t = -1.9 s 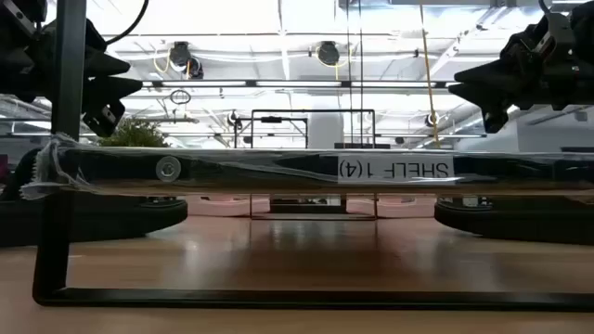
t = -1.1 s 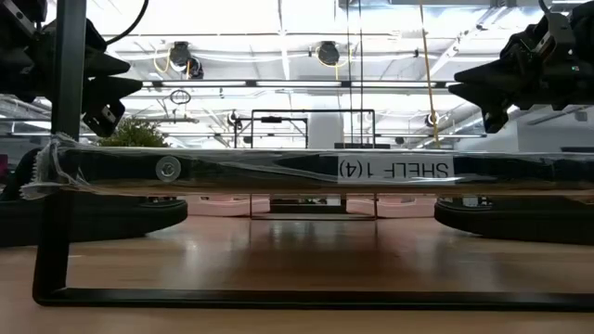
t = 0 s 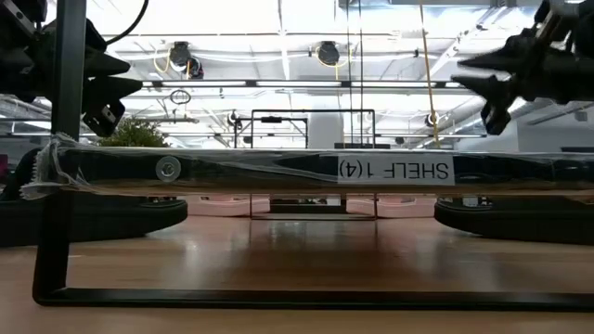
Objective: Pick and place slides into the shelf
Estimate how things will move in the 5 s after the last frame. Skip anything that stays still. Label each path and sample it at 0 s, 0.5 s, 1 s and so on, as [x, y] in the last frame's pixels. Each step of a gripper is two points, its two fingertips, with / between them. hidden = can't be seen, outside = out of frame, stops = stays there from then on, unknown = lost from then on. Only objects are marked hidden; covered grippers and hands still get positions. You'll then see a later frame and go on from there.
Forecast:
robot's left gripper: [138, 84]/[127, 68] [145, 76]/[134, 60] outside outside [168, 15]/[171, 4] [186, 36]/[191, 27] [190, 66]/[199, 58] [192, 99]/[202, 92] [186, 124]/[197, 119] [194, 154]/[205, 151] [204, 155]/[215, 151]
robot's right gripper: [458, 75]/[453, 88] outside outside outside/[412, 1] [412, 69]/[416, 67] stops

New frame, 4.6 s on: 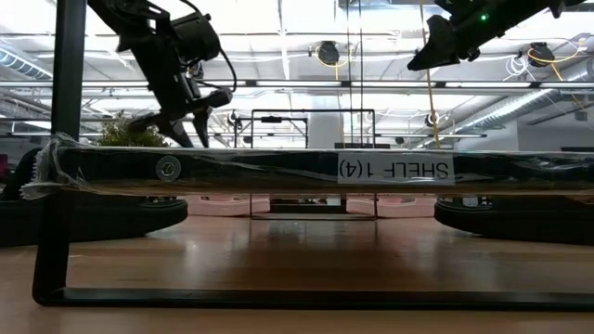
robot's left gripper: [200, 153]/[211, 149] [206, 158]/[217, 155] [207, 169]/[219, 166] [202, 167]/[213, 165] [202, 169]/[213, 167] [202, 168]/[213, 167] [200, 181]/[211, 180] [198, 182]/[209, 182] [193, 182]/[204, 183] [202, 179]/[213, 179] [200, 181]/[211, 181]

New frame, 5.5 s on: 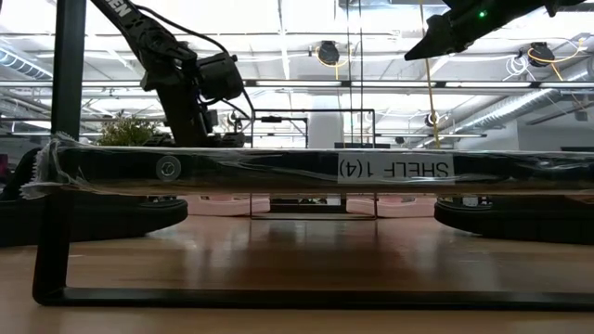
robot's left gripper: [202, 180]/[213, 180] [203, 182]/[213, 183] [209, 195]/[219, 196] [220, 160]/[229, 163] [210, 167]/[220, 170] [204, 170]/[213, 173] [199, 178]/[209, 181] [204, 179]/[214, 181] [204, 177]/[214, 180] [207, 182]/[217, 185] [203, 184]/[213, 188]

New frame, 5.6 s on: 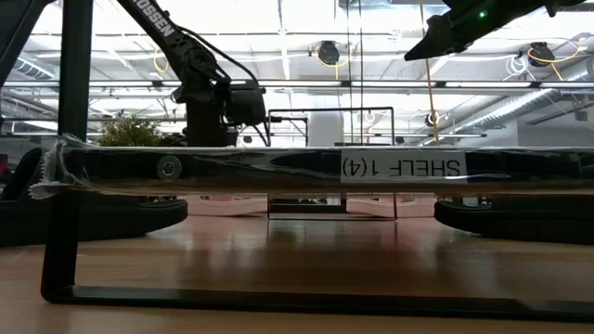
pink slide sandal: [221, 198] [236, 127] [257, 43] [274, 11] [292, 8] [297, 4] [308, 4] [317, 3] stops
robot's left gripper: [204, 190]/[205, 190] [221, 116]/[221, 116] [240, 35]/[240, 35] outside [271, 0]/[271, 0] outside outside outside outside outside outside
robot's right gripper: [407, 59]/[411, 59] [407, 59]/[411, 59] [407, 59]/[411, 59] [392, 20]/[393, 24] outside outside/[366, 12] outside/[364, 0] outside/[363, 11] outside/[357, 23] outside/[352, 20] outside/[354, 9]

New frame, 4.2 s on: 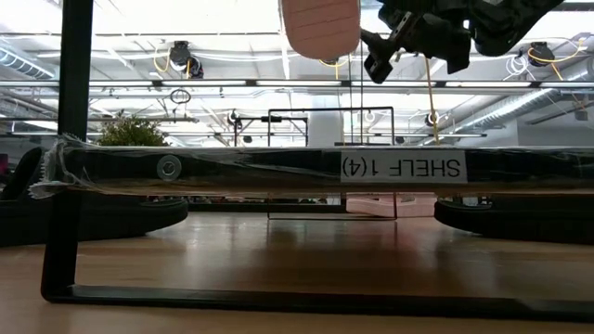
pink slide sandal: [318, 4] [323, 4] [318, 4] [320, 4] [314, 8] [307, 13] [325, 6] [358, 40] [354, 68] [342, 95] [342, 127]
robot's left gripper: outside outside outside outside outside outside [207, 12]/[211, 9] [183, 19]/[186, 18] stops
robot's right gripper: outside/[352, 29] outside/[353, 9] outside/[357, 7] outside outside [365, 14]/[365, 14] outside [404, 25]/[404, 25] [402, 26]/[402, 26] [378, 53]/[378, 53] [372, 99]/[372, 99]

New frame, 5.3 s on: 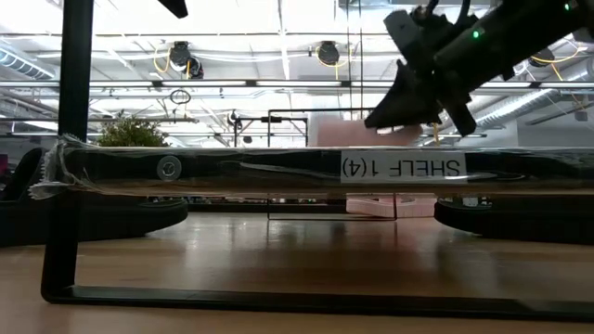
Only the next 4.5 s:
pink slide sandal: [342, 148] [358, 165] [358, 167] [353, 169] [343, 170] [340, 169] [340, 167] [342, 163] [341, 158] [337, 152]
robot's right gripper: [372, 125]/[372, 125] [391, 146]/[391, 146] [389, 149]/[389, 149] [385, 156]/[385, 156] [374, 154]/[374, 154] [372, 153]/[372, 153] [374, 148]/[374, 148] [373, 138]/[373, 138] [372, 134]/[372, 134] [368, 126]/[368, 126]

